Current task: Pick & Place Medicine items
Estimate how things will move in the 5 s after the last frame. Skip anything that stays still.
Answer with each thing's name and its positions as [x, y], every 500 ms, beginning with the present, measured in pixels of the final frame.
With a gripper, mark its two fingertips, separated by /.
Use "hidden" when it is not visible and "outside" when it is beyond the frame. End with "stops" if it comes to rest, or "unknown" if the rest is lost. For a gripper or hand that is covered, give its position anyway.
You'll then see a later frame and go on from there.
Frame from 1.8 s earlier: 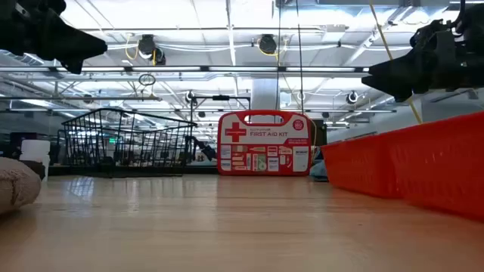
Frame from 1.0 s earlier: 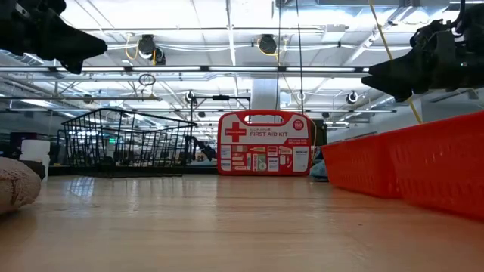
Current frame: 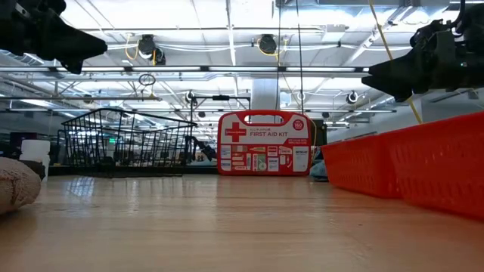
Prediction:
blue patterned folded cloth: [348, 165] [348, 165] [348, 165] [348, 165] [348, 165] [348, 165] [348, 165] [347, 165] [342, 165] [330, 164] [319, 163]
robot's right gripper: [369, 79]/[365, 88] [369, 79]/[365, 88] [369, 79]/[365, 88] [369, 79]/[365, 88] [368, 71]/[364, 82] [365, 67]/[365, 82] [364, 75]/[369, 89] [349, 107]/[358, 112] [368, 146]/[375, 156] [322, 106]/[333, 123] [371, 139]/[392, 146]

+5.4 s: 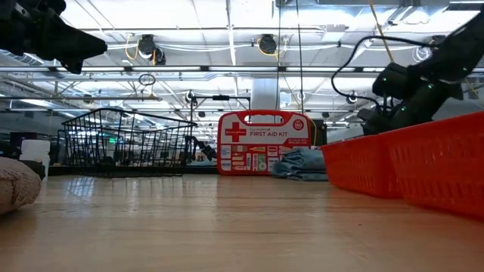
blue patterned folded cloth: [313, 164] [310, 163] [307, 163] [302, 128] [296, 93] [293, 67] [294, 56] [295, 52] [296, 53] [280, 68] [269, 87]
robot's left gripper: [108, 47]/[104, 43] [108, 47]/[104, 43] [108, 47]/[104, 43] [108, 47]/[104, 43] [108, 47]/[104, 43] [108, 47]/[104, 43] [108, 47]/[104, 43] [110, 12]/[106, 5] [129, 48]/[128, 33] [165, 34]/outside [220, 38]/[223, 17]
robot's right gripper: [360, 152]/[381, 167] [356, 147]/[372, 167] [357, 153]/[370, 167] [364, 163]/[367, 166] [337, 101]/[338, 104] [340, 62]/[339, 66] [340, 59]/[339, 64] [341, 54]/[339, 59] [340, 55]/[339, 59] [320, 55]/[319, 57] [308, 63]/[306, 61]

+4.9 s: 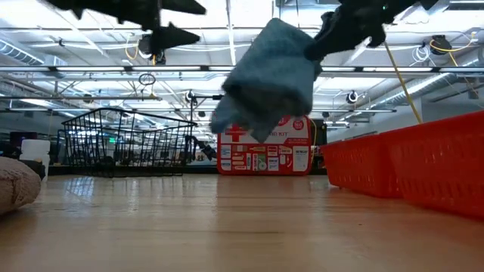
blue patterned folded cloth: [268, 81] [269, 99] [252, 74] [250, 64] [247, 62] [247, 60] [246, 64] [238, 62] [206, 54] [162, 70] [140, 104]
robot's left gripper: [206, 38]/[209, 13] [248, 47]/[250, 41] [251, 42]/[242, 26] [254, 35]/[255, 21] [248, 34]/[255, 16] [248, 36]/[261, 17] [251, 40]/[268, 21] [248, 46]/[259, 38] [213, 34]/[216, 31] [154, 39]/[157, 35] [132, 84]/[135, 79]
robot's right gripper: [308, 56]/[307, 55] [304, 62]/[302, 58] [291, 39]/[290, 36] [279, 30]/[279, 27] [275, 36]/[276, 32] [275, 31]/[276, 27] [271, 39]/[272, 35] [271, 30]/[273, 27] [279, 26]/[284, 28] [314, 19]/[317, 24] [315, 35]/[318, 38]

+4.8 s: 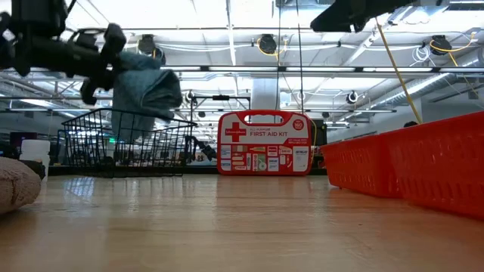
blue patterned folded cloth: [144, 94] [136, 118] [124, 133] [116, 142] [115, 144] [115, 144] [116, 146] [119, 146] [122, 144] [122, 146] [122, 149]
black wire basket: [128, 144] [122, 142] [116, 141] [115, 141] [115, 141] [115, 141] [115, 142] [119, 141] [125, 138] [126, 140] [126, 143]
robot's left gripper: [139, 76]/[142, 71] [129, 99]/[133, 94] [122, 109]/[133, 95] [121, 102]/[135, 83] [132, 75]/[140, 56] [154, 56]/[159, 38] [165, 107]/[169, 96] [159, 117]/[169, 112] [168, 109]/[178, 105] [171, 108]/[179, 102] [122, 83]/[124, 67]
robot's right gripper: [315, 27]/[318, 31] [315, 38]/[318, 40] [315, 38]/[318, 40] [315, 38]/[318, 40] [315, 38]/[319, 41] [329, 12]/[328, 19] stops

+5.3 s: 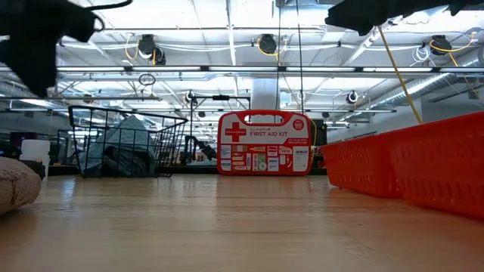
white plastic medicine bottle: [35, 160] [35, 160] [35, 160] [41, 161] [49, 161] [55, 162] [85, 158] [152, 145] [218, 133] [240, 154] [242, 164]
robot's left gripper: [43, 101]/[50, 91] [24, 120]/[34, 127] [23, 138]/[36, 146] [26, 155]/[44, 161] [50, 161]/[64, 162] [47, 162]/[57, 163] [87, 158]/[93, 155] [151, 147]/[154, 141] [220, 133]/[221, 131] [241, 161]/[241, 162] [243, 160]/[244, 161]

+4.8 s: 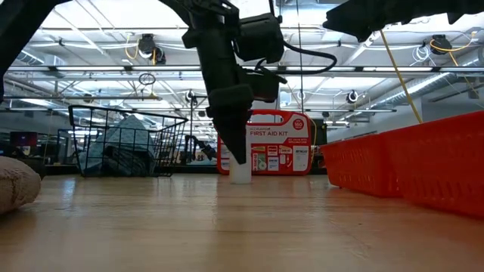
white plastic medicine bottle: [240, 164] [244, 164] [244, 164] [244, 164] [244, 164] [244, 164] [244, 164] [260, 151] [314, 110] [348, 135] [349, 153]
robot's left gripper: [241, 162]/[241, 163] [244, 146]/[245, 146] [213, 48]/[211, 36] [159, 12]/outside [160, 22]/[154, 6] stops
robot's right gripper: [328, 18]/[327, 25] [328, 17]/[327, 26] [324, 27]/[323, 36] [280, 62]/[280, 70] [255, 118]/[255, 123] [249, 143]/[250, 144] [250, 145]/[250, 146] [262, 130]/[260, 131] [322, 79]/[316, 84] [351, 119]/[344, 121] [348, 138]/[341, 138]

